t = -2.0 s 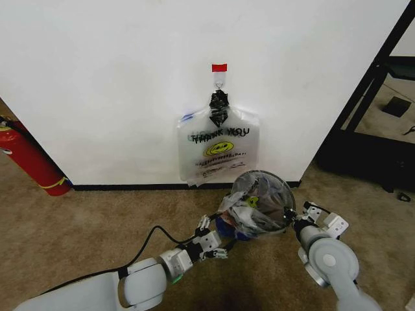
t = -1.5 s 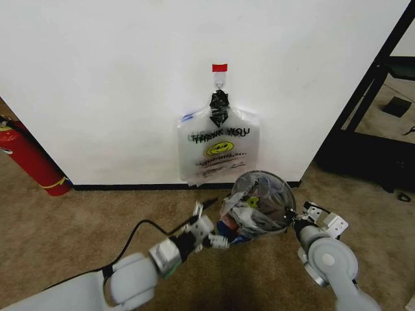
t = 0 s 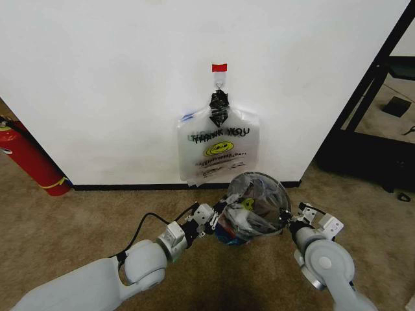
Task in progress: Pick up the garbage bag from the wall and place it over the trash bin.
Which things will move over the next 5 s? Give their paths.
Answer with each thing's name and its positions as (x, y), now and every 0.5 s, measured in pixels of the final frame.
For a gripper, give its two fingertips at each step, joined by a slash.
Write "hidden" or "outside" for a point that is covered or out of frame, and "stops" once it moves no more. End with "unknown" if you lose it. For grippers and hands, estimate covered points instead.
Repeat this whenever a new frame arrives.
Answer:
clear plastic bag with smiley print: (255, 206) (250, 207) (248, 207) (249, 207) (250, 207) (249, 207) (250, 207) (247, 206) (242, 204) stops
round mesh trash bin: (254, 208) (249, 209) (248, 209) (248, 209) (249, 209) (248, 209) (248, 209) (246, 209) stops
robot's left gripper: (224, 202)/(224, 202) (216, 192)/(216, 192) (199, 195)/(199, 195) (195, 183)/(199, 185) (207, 192)/(222, 199) (205, 191)/(220, 196) (215, 197)/(219, 198) (213, 192)/(213, 192) (203, 199)/(203, 199) (200, 194)/(203, 195) (183, 188)/(197, 192)
robot's right gripper: (282, 209)/(281, 209) (279, 210)/(278, 210) (276, 209)/(276, 209) (277, 209)/(277, 209) (278, 209)/(277, 209) (277, 209)/(277, 209) (277, 209)/(277, 209) (276, 209)/(276, 209) (271, 206)/(271, 206) stops

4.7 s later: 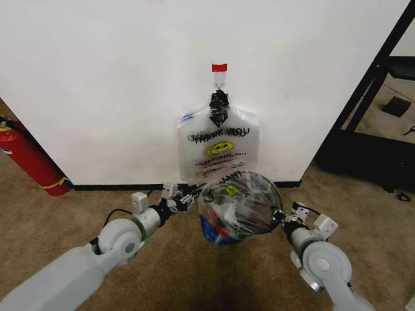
clear plastic bag with smiley print: (240, 204) (242, 204) (246, 204) (249, 204) (249, 204) (248, 204) (245, 203) (242, 204) (240, 206) stops
round mesh trash bin: (243, 207) (245, 208) (249, 208) (252, 207) (252, 207) (251, 207) (248, 207) (246, 207) (244, 209) stops
robot's left gripper: (193, 188)/(200, 190) (179, 175)/(199, 180) (221, 194)/(231, 200) (239, 198)/(239, 198) (249, 198)/(249, 198) (243, 204)/(243, 204) (242, 205)/(242, 205) (240, 205)/(240, 205) (240, 207)/(240, 207) (236, 205)/(240, 209) (235, 201)/(248, 213)

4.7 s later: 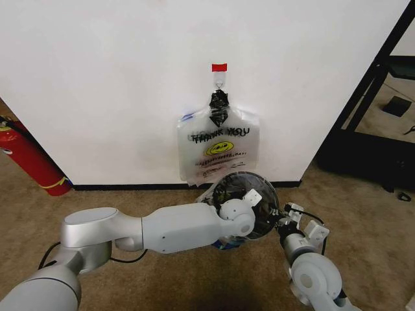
robot's left gripper: (236, 203)/(244, 210) (235, 200)/(251, 216) (234, 200)/(251, 216) (238, 202)/(248, 212) (241, 204)/(242, 205) (241, 204)/(241, 204) (243, 206)/(243, 206) (237, 213)/(238, 213) (249, 207)/(249, 207) (257, 184)/(258, 184) (181, 163)/(183, 163)
robot's right gripper: (271, 204)/(270, 204) (271, 204)/(271, 204) (270, 204)/(270, 204) (270, 204)/(270, 204) (270, 204)/(270, 204) (268, 204)/(268, 204) (269, 205)/(269, 205) (270, 204)/(270, 204) (270, 205)/(270, 205) (276, 207)/(276, 206) (271, 216)/(271, 215)

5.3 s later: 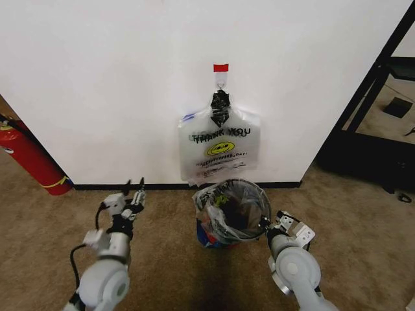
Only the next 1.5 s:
clear plastic bag with smiley print: (232, 211) (230, 216) (227, 222) (227, 222)
round mesh trash bin: (235, 214) (232, 219) (229, 227) (228, 227)
robot's left gripper: (136, 181)/(146, 179) (109, 187)/(136, 181) (104, 189)/(133, 183) (105, 189)/(134, 183)
robot's right gripper: (263, 216)/(263, 216) (261, 220)/(261, 220) (266, 226)/(257, 218) (281, 216)/(259, 209)

